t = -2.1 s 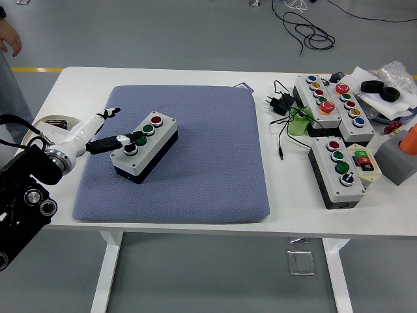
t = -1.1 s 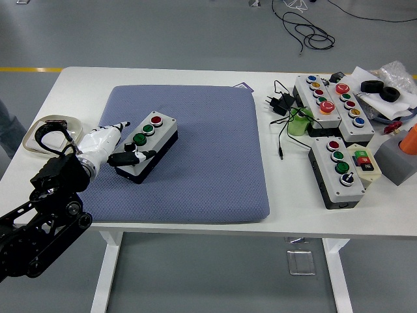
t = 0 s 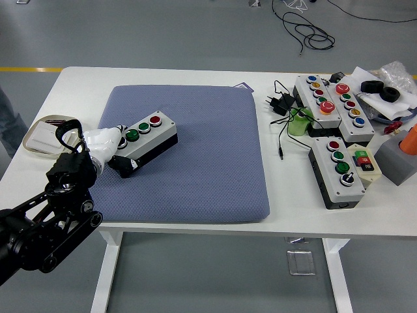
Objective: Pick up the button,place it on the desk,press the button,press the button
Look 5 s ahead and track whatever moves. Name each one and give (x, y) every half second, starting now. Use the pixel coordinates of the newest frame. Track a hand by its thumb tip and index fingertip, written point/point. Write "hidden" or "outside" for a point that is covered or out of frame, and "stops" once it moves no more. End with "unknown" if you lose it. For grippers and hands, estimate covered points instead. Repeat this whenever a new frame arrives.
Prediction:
grey push-button box: (143, 143) (142, 140) (172, 156) (186, 167) (183, 166) (178, 168) (176, 169) stops
white and black robot hand: (139, 164)/(127, 127) (137, 160)/(126, 122) (158, 173)/(163, 134) (173, 185)/(183, 145) (171, 183)/(182, 144) (167, 184)/(177, 146) (165, 187)/(176, 145) (163, 189)/(177, 140) (180, 159)/(188, 108) (209, 144)/(203, 117) (207, 160)/(196, 150)

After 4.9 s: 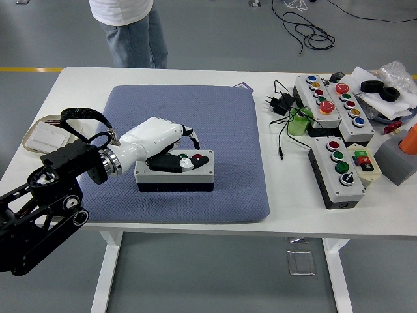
white and black robot hand: (208, 159)/(198, 149) (201, 163)/(190, 154) (196, 165)/(185, 157) (193, 172)/(183, 160) (199, 167)/(189, 156) (212, 165)/(203, 153) (209, 170)/(199, 157) (208, 176)/(198, 161) (191, 125)/(183, 117) (139, 82)/(139, 82) (88, 79)/(97, 82)

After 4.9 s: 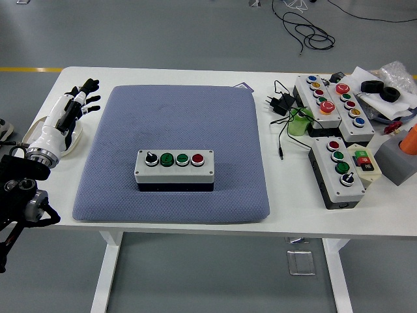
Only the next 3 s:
white and black robot hand: (91, 80)/(98, 82) (72, 78)/(86, 82) (69, 80)/(86, 85) (72, 83)/(89, 88) (72, 83)/(90, 88) stops

